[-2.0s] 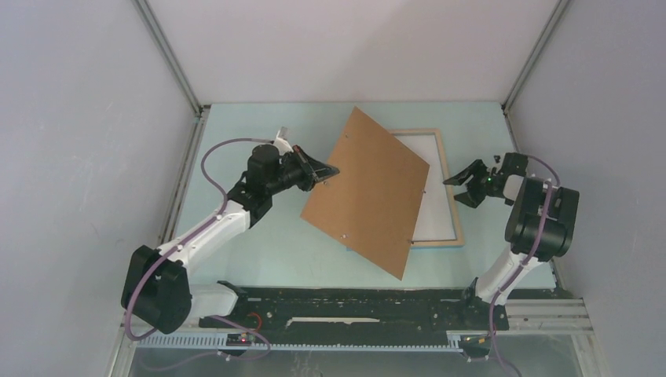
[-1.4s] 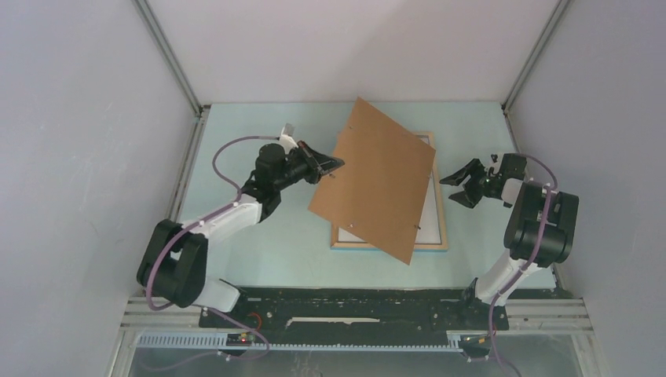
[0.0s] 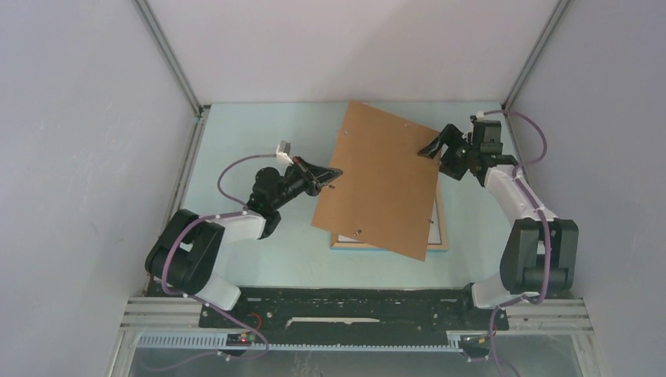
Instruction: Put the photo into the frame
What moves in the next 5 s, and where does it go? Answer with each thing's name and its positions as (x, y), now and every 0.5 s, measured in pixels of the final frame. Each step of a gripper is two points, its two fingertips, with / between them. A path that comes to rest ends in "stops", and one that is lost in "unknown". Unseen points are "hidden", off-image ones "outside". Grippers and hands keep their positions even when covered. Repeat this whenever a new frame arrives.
brown backing board: (381, 179) (380, 187) (379, 182) (375, 176) (371, 172) (369, 166) (372, 165) (374, 171) (371, 176) (365, 178) (364, 174)
robot's left gripper: (341, 171)/(341, 171) (341, 179)/(341, 179) (335, 170)/(335, 170) (333, 166)/(333, 166) (325, 160)/(325, 160) (324, 158)/(324, 158) (322, 155)/(322, 155) (324, 163)/(324, 163) (325, 175)/(320, 167) stops
robot's right gripper: (419, 153)/(436, 167) (413, 136)/(431, 145) (423, 174)/(443, 184) (404, 194)/(425, 202) (400, 204)/(420, 214) (410, 180)/(420, 193) (405, 189)/(412, 198) (415, 175)/(415, 180) (412, 177)/(412, 177) (409, 178)/(408, 182) (434, 155)/(433, 164)

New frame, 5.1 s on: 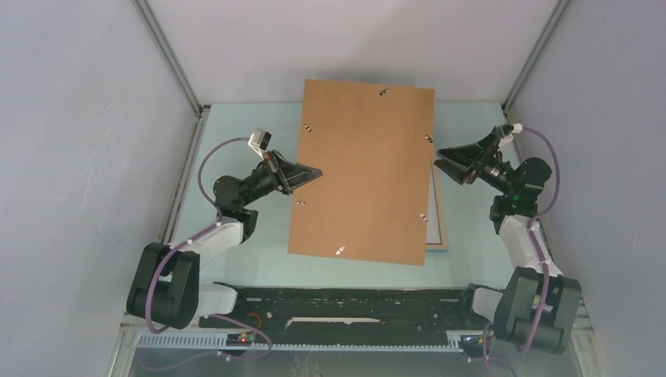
brown backing board: (363, 172) (361, 164) (359, 164) (359, 166) (357, 165) (354, 162) (354, 159) (356, 162) (361, 180) (366, 188) (372, 184)
robot's left gripper: (321, 170)/(321, 170) (318, 167)/(318, 167) (319, 170)/(319, 170) (320, 172)/(320, 172) (317, 169)/(317, 169) (317, 169)/(317, 169) (316, 164)/(316, 164) (316, 162)/(316, 162) (328, 171)/(328, 171) (341, 176)/(341, 176) (348, 175)/(348, 175)
robot's right gripper: (438, 151)/(435, 160) (440, 125)/(446, 129) (442, 126)/(450, 126) (437, 136)/(445, 136) (419, 142)/(427, 142) (437, 152)/(446, 151) (415, 204)/(423, 202) (420, 204)/(437, 203) (445, 190)/(457, 201) (439, 192)/(446, 201) (436, 192)/(443, 200)

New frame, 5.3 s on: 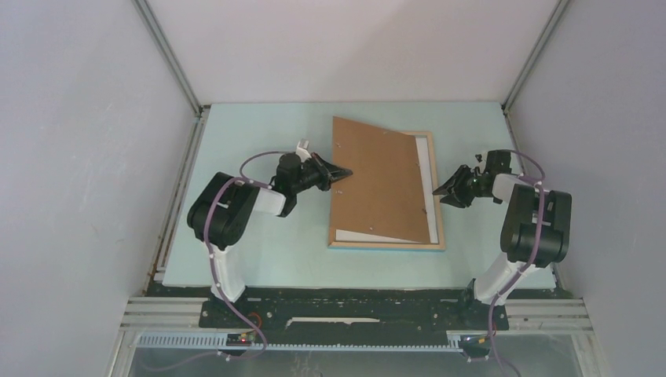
robot's left gripper: (352, 172)/(352, 172) (360, 170)/(360, 170) (358, 175)/(361, 172) (347, 171)/(368, 168) (334, 159)/(362, 161) (316, 188)/(337, 186) (322, 220)/(331, 218) (326, 220)/(331, 219) stops
robot's right gripper: (434, 193)/(440, 199) (432, 194)/(437, 200) (433, 194)/(437, 200) (433, 194)/(438, 199) (433, 194)/(438, 199) (436, 185)/(447, 193) (361, 195)/(368, 198) (343, 202)/(350, 205) (337, 196)/(343, 199) (329, 191)/(334, 194) (340, 188)/(346, 192)

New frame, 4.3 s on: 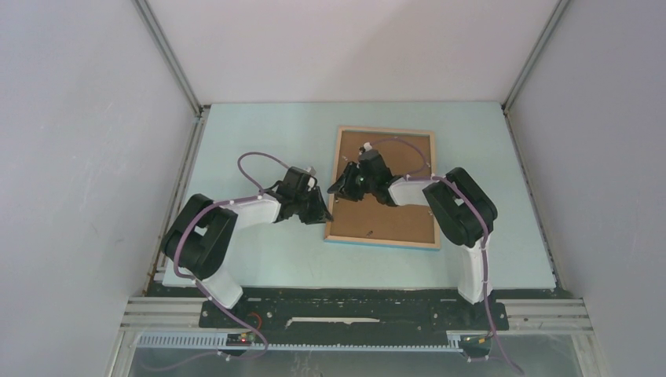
robot's left gripper: (329, 221)/(332, 219) (329, 221)/(332, 220) (329, 221)/(333, 220) (328, 220)/(332, 219) (330, 230)/(334, 229) (316, 211)/(332, 204) (323, 203)/(331, 200) (326, 202)/(331, 200) (326, 201)/(331, 199) (324, 200)/(331, 197) (313, 206)/(332, 199)
robot's right gripper: (329, 191)/(334, 194) (336, 190)/(342, 193) (332, 196)/(338, 200) (329, 197)/(334, 199) (342, 184)/(354, 188) (342, 173)/(352, 177) (336, 161)/(344, 164) (329, 165)/(336, 167) (326, 166)/(332, 169) (321, 166)/(329, 170) (364, 178)/(382, 178)

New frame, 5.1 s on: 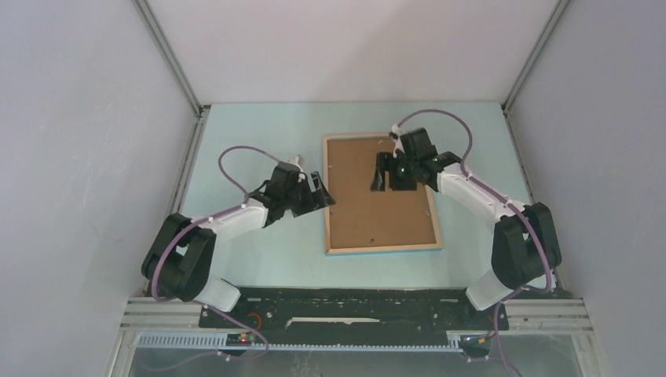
robot's left gripper: (315, 209)/(334, 202) (317, 234)/(335, 229) (328, 229)/(330, 229) (295, 195)/(309, 198) (291, 218)/(311, 209) (307, 239)/(321, 218) (317, 225)/(326, 212) (319, 201)/(323, 197) stops
robot's right gripper: (371, 188)/(390, 188) (385, 222)/(406, 218) (379, 220)/(400, 217) (379, 222)/(399, 222) (402, 204)/(422, 209) (409, 208)/(412, 209) (411, 223)/(414, 224) (391, 227)/(406, 228) (337, 192)/(346, 193) (330, 204)/(338, 204) (331, 202)/(340, 203)

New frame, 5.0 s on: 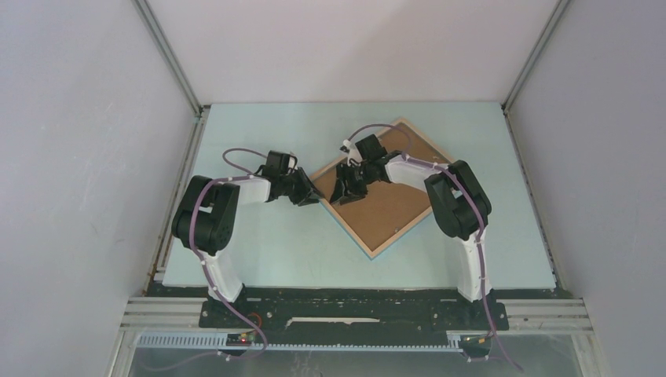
brown backing board: (389, 185) (389, 185) (389, 185) (388, 186) (387, 187) (383, 187) (383, 187) (383, 187) (382, 188) (378, 191) (376, 196)
wooden picture frame: (389, 186) (389, 186) (389, 186) (388, 187) (387, 188) (383, 188) (383, 188) (383, 188) (382, 189) (378, 192) (376, 197)
robot's left gripper: (320, 199)/(323, 197) (320, 199)/(323, 197) (320, 199)/(323, 196) (319, 199)/(322, 197) (318, 199)/(321, 197) (305, 203)/(319, 194) (300, 219)/(319, 208) (323, 241)/(341, 228) (334, 229)/(347, 219) (321, 219)/(330, 214) (314, 210)/(323, 207)
robot's right gripper: (332, 201)/(340, 202) (331, 198)/(338, 199) (329, 202)/(335, 203) (326, 207)/(332, 209) (347, 209)/(363, 209) (427, 216)/(445, 225) (431, 217)/(448, 227) (425, 212)/(438, 221) (428, 209)/(430, 210) (416, 224)/(418, 225) (392, 245)/(399, 247)

